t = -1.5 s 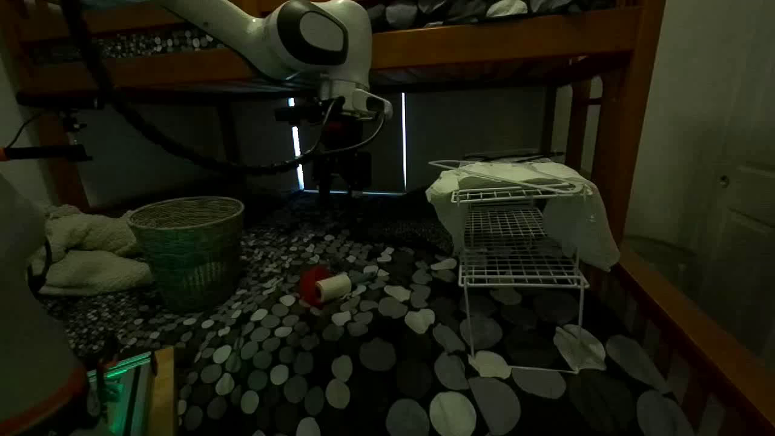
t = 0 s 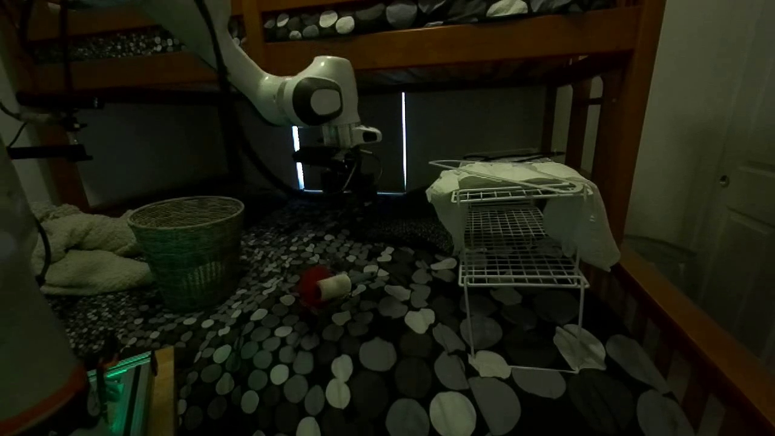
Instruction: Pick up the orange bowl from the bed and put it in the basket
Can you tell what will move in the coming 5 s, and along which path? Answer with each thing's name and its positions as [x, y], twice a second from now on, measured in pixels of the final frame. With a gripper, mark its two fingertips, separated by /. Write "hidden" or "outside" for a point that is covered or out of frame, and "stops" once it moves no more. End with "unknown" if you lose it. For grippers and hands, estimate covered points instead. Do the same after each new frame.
orange bowl: [316, 286] [316, 286] [316, 286] [313, 287] [309, 288] [304, 289] [307, 256] [310, 220] [286, 203] [249, 203] [259, 189]
gripper: [365, 213]/[338, 208] [332, 236]/[306, 224] [327, 252]/[301, 238] [323, 264]/[298, 250] [312, 266]/[297, 258] [295, 274]/[294, 274] [306, 245]/[305, 245] [297, 206]/[296, 206] [270, 191]/[269, 191] [237, 190]/[236, 189] [227, 177]/[226, 176]

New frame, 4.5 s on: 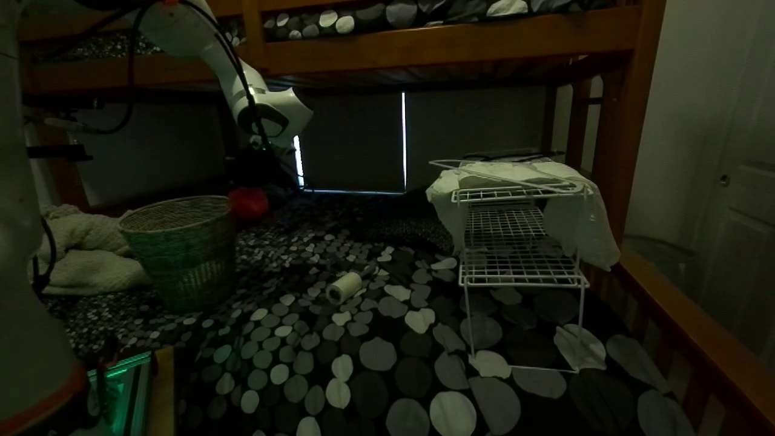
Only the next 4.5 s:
orange bowl: [247, 203] [260, 188] [270, 177] [257, 178] [231, 179] [222, 176] [222, 173] hidden hidden hidden
gripper: [234, 189]/[233, 189] [230, 175]/[228, 175] [256, 161]/[255, 160] [245, 161]/[244, 161] [217, 165]/[216, 164] [208, 162]/[207, 162] [205, 161]/[204, 161] [199, 162]/[198, 161] [163, 160]/[157, 157] [158, 157]/[130, 142]

